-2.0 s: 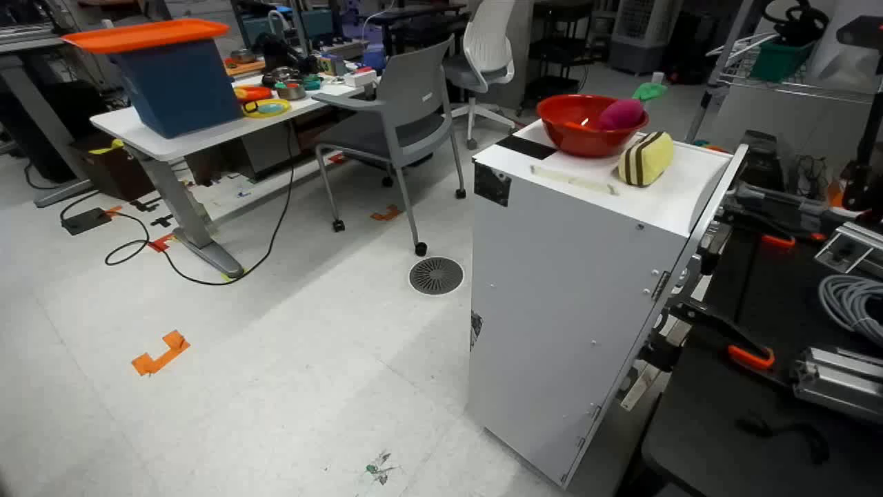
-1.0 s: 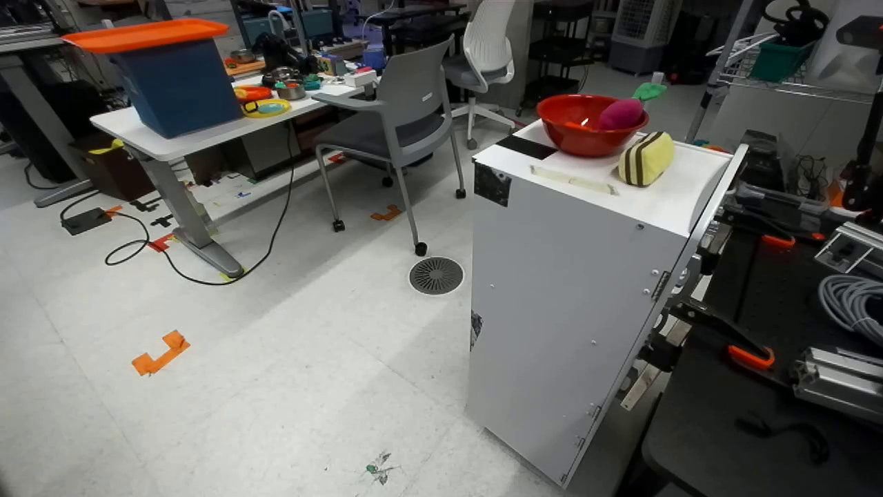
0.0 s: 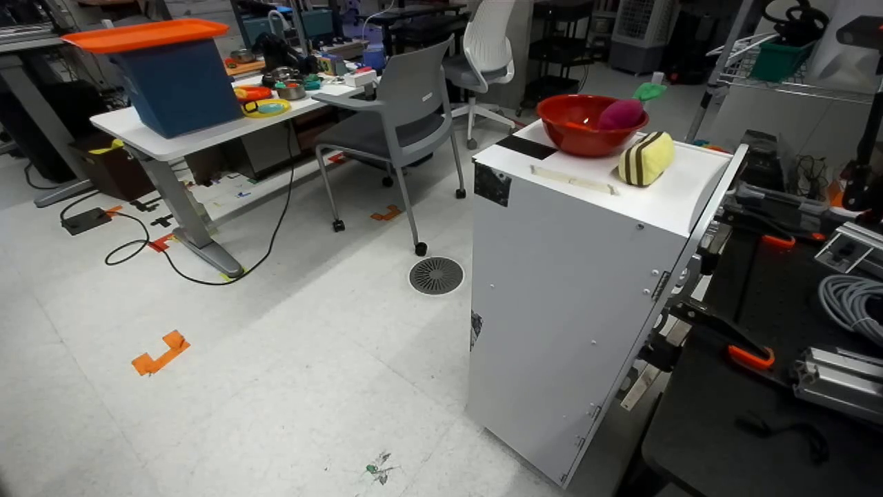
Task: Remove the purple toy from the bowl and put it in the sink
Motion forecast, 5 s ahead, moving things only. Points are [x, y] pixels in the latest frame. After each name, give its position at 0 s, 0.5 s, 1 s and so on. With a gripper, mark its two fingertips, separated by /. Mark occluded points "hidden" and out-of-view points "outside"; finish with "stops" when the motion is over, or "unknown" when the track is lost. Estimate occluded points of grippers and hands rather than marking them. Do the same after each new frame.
black robot gripper: outside [642, 21]/[681, 26] [635, 48]/[673, 53] [636, 82]/[669, 81] [641, 98]/[667, 90] [646, 103]/[670, 90] [648, 100]/[673, 86] [648, 99]/[673, 86] [649, 100]/[673, 86] [650, 104]/[674, 88] [651, 112]/[666, 104]

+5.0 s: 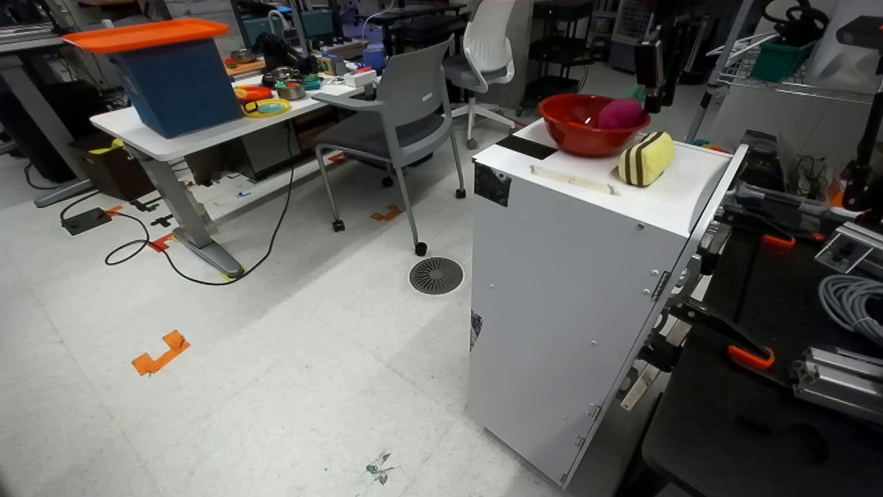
black robot gripper: [651, 112]/[666, 104] [658, 108]/[664, 102] [651, 105]/[663, 99] [641, 97]/[668, 85] [639, 92]/[671, 82] [642, 88]/[674, 80] [642, 81]/[675, 75] [624, 57]/[671, 61] [629, 47]/[675, 54] [630, 60]/[670, 63] [628, 89]/[658, 84]

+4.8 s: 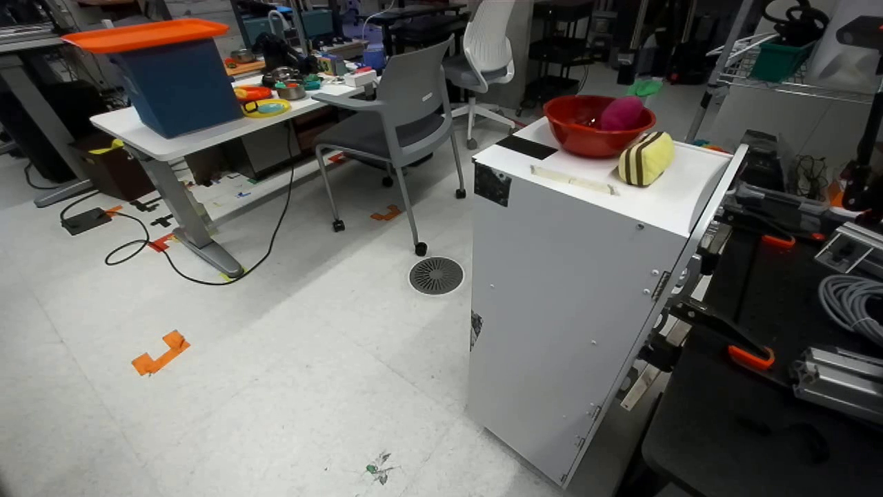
black robot gripper: [624, 84]/[660, 79] [635, 97]/[657, 92] [640, 99]/[657, 94] [644, 101]/[658, 95] [643, 93]/[664, 88] [642, 85]/[670, 81] [643, 83]/[673, 79] [643, 83]/[673, 79] [638, 88]/[669, 82] [635, 98]/[662, 89] [639, 99]/[646, 94]

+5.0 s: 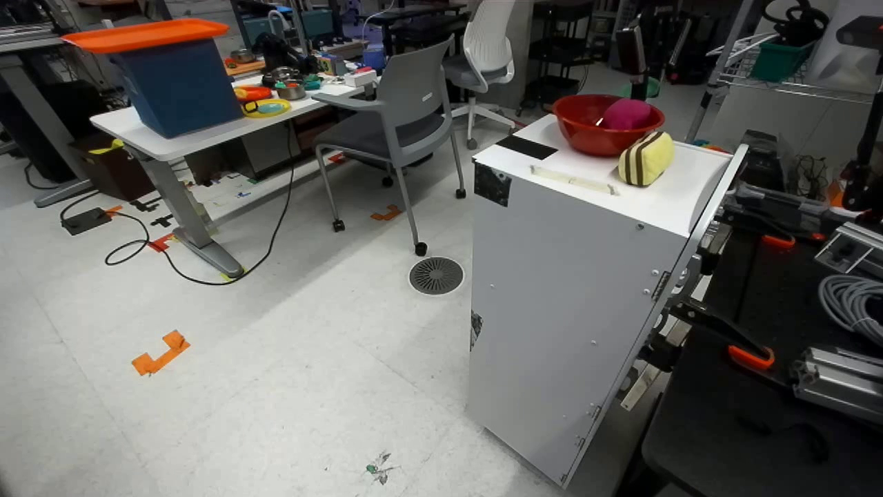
purple plush vegetable toy with green leaves: [629, 109] [627, 106] [629, 80] [647, 50] [676, 40] [709, 41] [742, 41] [744, 28] [739, 12] [733, 9] hidden
black robot gripper: [639, 99]/[646, 94] [642, 94]/[648, 90] [642, 63]/[648, 60] [659, 27]/[666, 26] [690, 17]/[697, 16] [726, 17]/[733, 17] [762, 18]/[768, 18] [763, 12]/[770, 12] outside outside outside

